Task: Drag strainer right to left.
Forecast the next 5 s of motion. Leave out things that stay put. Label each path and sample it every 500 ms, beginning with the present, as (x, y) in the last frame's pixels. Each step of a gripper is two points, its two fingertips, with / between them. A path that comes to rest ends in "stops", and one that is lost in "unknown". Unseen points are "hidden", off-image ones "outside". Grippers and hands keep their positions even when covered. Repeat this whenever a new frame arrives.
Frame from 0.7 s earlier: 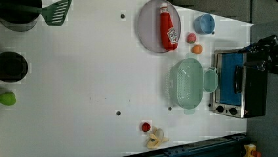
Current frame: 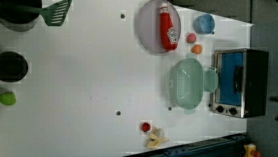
green oval strainer: (187, 84) (187, 84) (187, 84) (187, 84) (185, 83) (178, 81) (167, 81) (158, 83) (149, 84) (136, 82) (124, 81)
black robot gripper: (272, 99)/(275, 118) (218, 90)/(223, 108) (182, 80)/(187, 97) (179, 73)/(180, 92) (176, 75)/(175, 95) (168, 73)/(167, 94) (156, 72)/(156, 95) (145, 72)/(145, 95) (133, 72)/(133, 95) (121, 70)/(122, 95) (107, 68)/(109, 93)

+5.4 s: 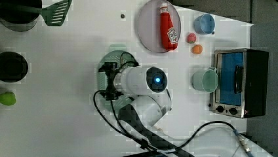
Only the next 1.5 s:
green oval strainer: (117, 81) (104, 85) stops
black robot gripper: (99, 70)/(100, 93) (89, 75)/(92, 98) (97, 76)/(101, 99) (103, 78)/(109, 101)

